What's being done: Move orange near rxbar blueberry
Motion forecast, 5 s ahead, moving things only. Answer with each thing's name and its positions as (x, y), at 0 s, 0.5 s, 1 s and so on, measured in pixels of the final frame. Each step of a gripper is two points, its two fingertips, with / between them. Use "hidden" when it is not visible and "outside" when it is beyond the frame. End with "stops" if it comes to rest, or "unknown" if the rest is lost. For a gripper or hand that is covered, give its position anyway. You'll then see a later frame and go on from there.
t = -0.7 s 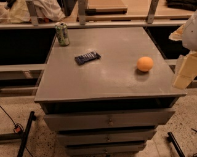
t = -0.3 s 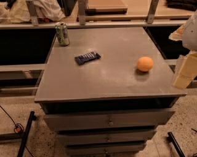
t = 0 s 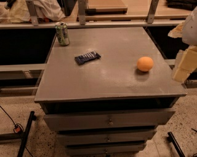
orange: (145, 64) (145, 64) (145, 64) (145, 64) (145, 64) (145, 64) (144, 65) (145, 64) (138, 59) (127, 52) (115, 48)
robot gripper with beige fingers: (175, 82)/(169, 35) (172, 70)/(168, 33) (169, 65)/(166, 32) (161, 70)/(159, 38) (150, 75)/(152, 44) (140, 77)/(146, 49) (138, 71)/(141, 57) (139, 69)/(141, 57) (133, 63)/(135, 51) (122, 57)/(124, 45) (109, 53)/(112, 40)

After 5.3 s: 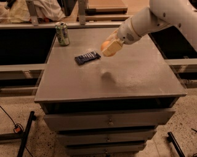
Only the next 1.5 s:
orange: (109, 49) (104, 52) (102, 54) (101, 55)
robot gripper with beige fingers: (103, 54)/(106, 41) (99, 56)/(102, 43) (97, 59)/(100, 46) (96, 60)/(99, 48)

